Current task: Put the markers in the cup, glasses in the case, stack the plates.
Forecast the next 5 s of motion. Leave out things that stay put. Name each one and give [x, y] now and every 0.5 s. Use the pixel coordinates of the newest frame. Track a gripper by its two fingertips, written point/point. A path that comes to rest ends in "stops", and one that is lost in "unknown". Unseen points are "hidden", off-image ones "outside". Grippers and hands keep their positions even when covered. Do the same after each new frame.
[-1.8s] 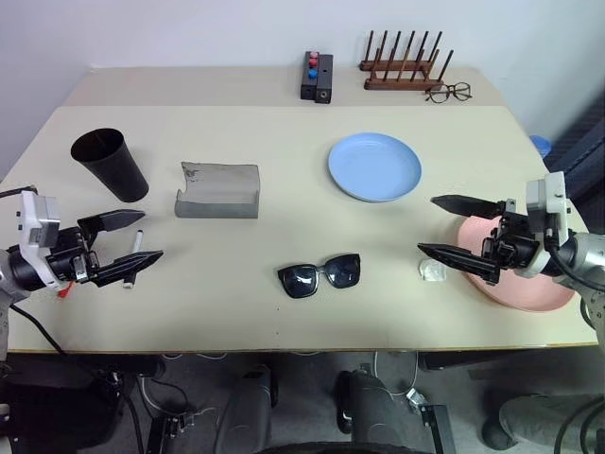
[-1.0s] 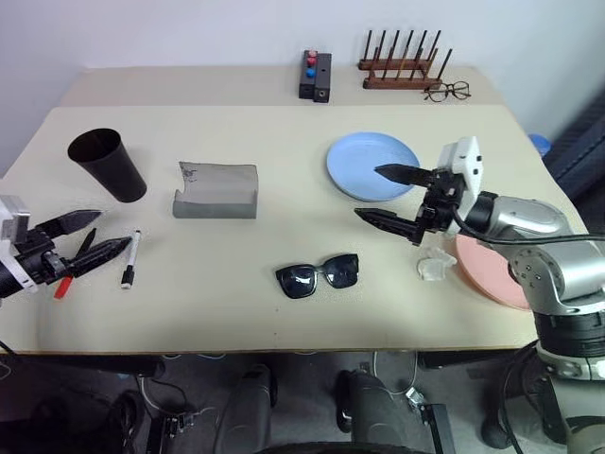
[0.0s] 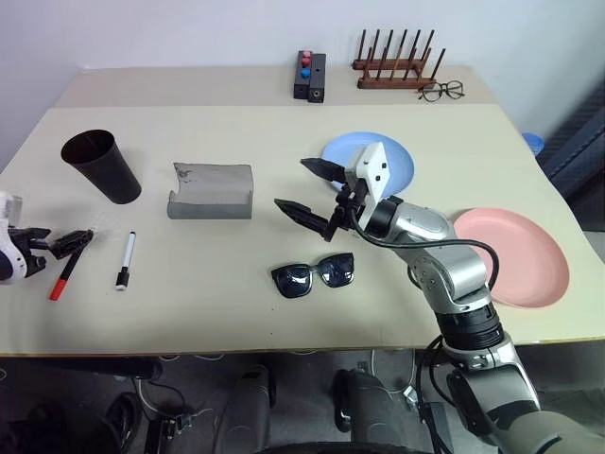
black marker with red cap: [71, 265] [68, 266] [68, 267] [55, 269] [41, 219] hidden hidden hidden [44, 112] hidden hidden
pink plate: [510, 257] [509, 256] [509, 256] [507, 255] [506, 254] [505, 254] [504, 254] [503, 254] [502, 254] stops
left gripper: [51, 231]/[93, 233] [53, 241]/[89, 251] [62, 258]/[83, 265] [55, 270]/[64, 272] [45, 227]/[51, 228] outside outside outside [47, 121]/[58, 119] [38, 124]/[86, 121] [66, 117]/[108, 126]
right gripper: [300, 161]/[274, 200] [305, 162]/[277, 200] [309, 162]/[281, 198] [315, 158]/[287, 193] [312, 154]/[285, 191] [310, 153]/[283, 190] [311, 152]/[284, 189] [315, 152]/[286, 188] [318, 151]/[288, 187] [320, 152]/[290, 188] [324, 154]/[297, 192]

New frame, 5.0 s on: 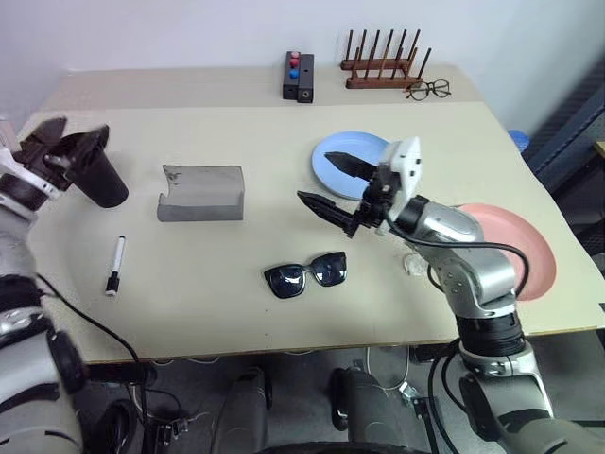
white marker with black cap: [116, 266] [118, 265] [120, 264] [122, 264] [125, 265] [128, 266] [119, 148] [41, 70] [39, 96] [53, 123] hidden
left gripper: [66, 117]/[108, 126] [89, 177]/[128, 182] [112, 237]/[147, 238] [117, 245]/[144, 250] [123, 253]/[139, 257] [130, 260]/[134, 263] [119, 148]/[126, 152] [38, 71]/[48, 71] [36, 96]/[46, 95] [49, 123]/[59, 121] [38, 117]/[80, 113]
right gripper: [324, 154]/[297, 192] [331, 166]/[311, 209] [338, 178]/[325, 225] [338, 177]/[324, 224] [340, 177]/[325, 223] [342, 177]/[325, 221] [340, 171]/[322, 215] [340, 170]/[322, 215] [348, 162]/[327, 205] [350, 148]/[326, 190] [351, 145]/[326, 186]

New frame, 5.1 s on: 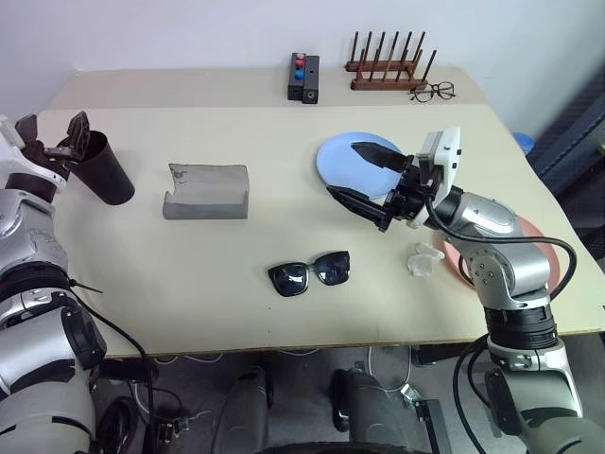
gray glasses case: [206, 193] [206, 193] [209, 193] [215, 198] [200, 230] [190, 282] [192, 294] [196, 295] [203, 290] stops
pink plate: [502, 253] [502, 253] [504, 255] [508, 257] [504, 254] [503, 253] [503, 253] [503, 253] [513, 259] stops
crumpled white tissue: [424, 259] [424, 259] [427, 259] [430, 260] [427, 259] [426, 259] [426, 259] [426, 259] [436, 262] stops
left gripper: [35, 114]/[84, 111] [189, 131]/[212, 163] [212, 193]/[224, 215] [225, 210]/[232, 218] [206, 246]/[213, 253] [195, 303]/[201, 313] [195, 322]/[200, 333] [214, 298]/[201, 349] [281, 229]/[274, 269] [315, 240]/[308, 274] [325, 252]/[320, 285]
right gripper: [351, 145]/[326, 186] [377, 155]/[354, 195] [394, 159]/[368, 198] [397, 160]/[371, 198] [392, 186]/[375, 232] [384, 201]/[372, 251] [383, 200]/[371, 250] [384, 197]/[370, 247] [400, 225]/[389, 270] [416, 226]/[396, 269] [420, 228]/[397, 269]

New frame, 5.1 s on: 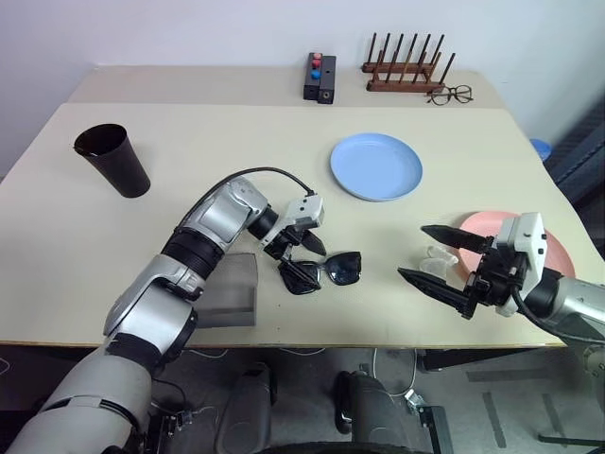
black sunglasses: [320, 272] [322, 273] [328, 276] [326, 272] [297, 233] [215, 241] [189, 280] [189, 305] [205, 290] [198, 281] [209, 290]
left gripper: [326, 254]/[321, 288] [323, 262]/[321, 286] [330, 265]/[332, 276] [328, 262]/[331, 271] [298, 224]/[302, 233] [217, 231]/[222, 239] [193, 273]/[197, 281] [192, 296]/[196, 305] [209, 282]/[212, 290] [201, 274]/[204, 282] [212, 283]/[215, 292]
right gripper: [420, 228]/[397, 270] [421, 219]/[396, 262] [419, 217]/[395, 259] [421, 216]/[396, 256] [419, 212]/[393, 253] [407, 199]/[385, 243] [379, 209]/[365, 267] [372, 220]/[365, 283] [373, 217]/[364, 277] [374, 213]/[364, 273] [375, 212]/[364, 270]

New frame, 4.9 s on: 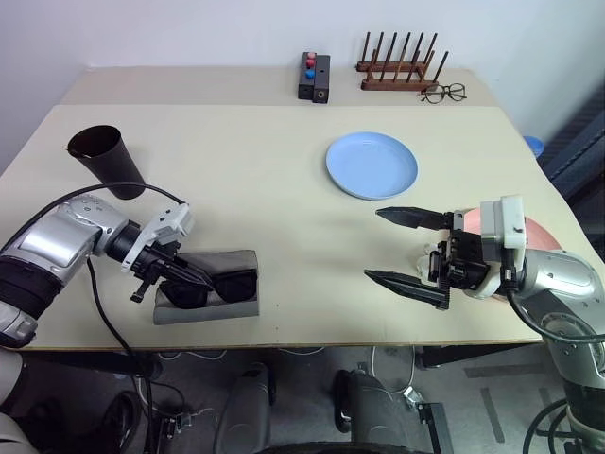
gray glasses case: [206, 287] [208, 285] [206, 291] [205, 294] [205, 294] [205, 295] [205, 295] [205, 298] [205, 301] [205, 305] [205, 306]
black sunglasses: [209, 288] [211, 296] [209, 298] [208, 301] [208, 302] [208, 302] [208, 302] [208, 302] hidden hidden hidden
left gripper: [212, 281]/[215, 289] [214, 291]/[217, 302] [216, 287]/[211, 319] [219, 277]/[212, 316] [215, 255]/[208, 285] [210, 256]/[207, 275] [204, 257]/[206, 266] [203, 257]/[206, 262] [207, 248]/[210, 253] [211, 240]/[214, 245] [226, 200]/[225, 218]
right gripper: [375, 212]/[364, 270] [375, 212]/[364, 270] [376, 215]/[364, 272] [377, 216]/[365, 272] [378, 215]/[365, 270] [376, 213]/[363, 268] [375, 212]/[361, 266] [375, 210]/[360, 263] [376, 208]/[361, 260] [378, 206]/[362, 256] [406, 200]/[382, 241]

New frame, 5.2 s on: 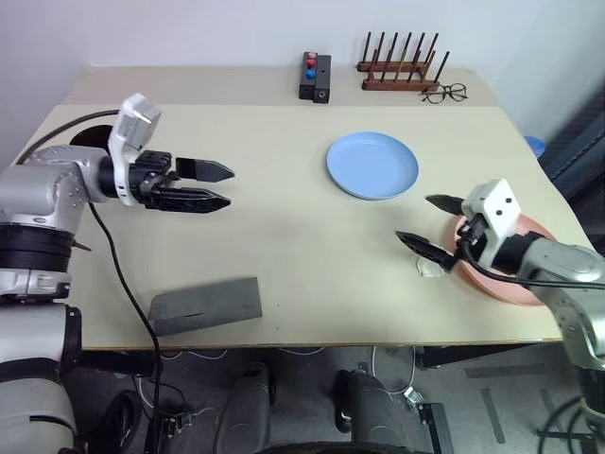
pink plate: [510, 257] [509, 256] [516, 251] [473, 184] [407, 146] [369, 153] [363, 161] stops
crumpled white tissue: [433, 260] [433, 260] [433, 260] [430, 259] [427, 258] [426, 258] [425, 258] [424, 257] [427, 256] [419, 231] [396, 147]
left gripper: [235, 175]/[232, 202] [265, 184]/[257, 221] [261, 186]/[255, 225] [249, 163]/[254, 202] [236, 150]/[253, 186] [231, 153]/[252, 187] [236, 166]/[252, 201] [247, 192]/[253, 228] [253, 197]/[257, 234] [248, 191]/[256, 226] [241, 159]/[263, 189]
right gripper: [425, 197]/[395, 232] [491, 253]/[458, 280] [490, 268]/[475, 279] [446, 204]/[441, 208] [387, 166]/[381, 171] [355, 167]/[344, 179] [379, 177]/[359, 202] [429, 216]/[404, 242] [441, 241]/[419, 262] [420, 225]/[416, 231] [397, 142]/[391, 147]

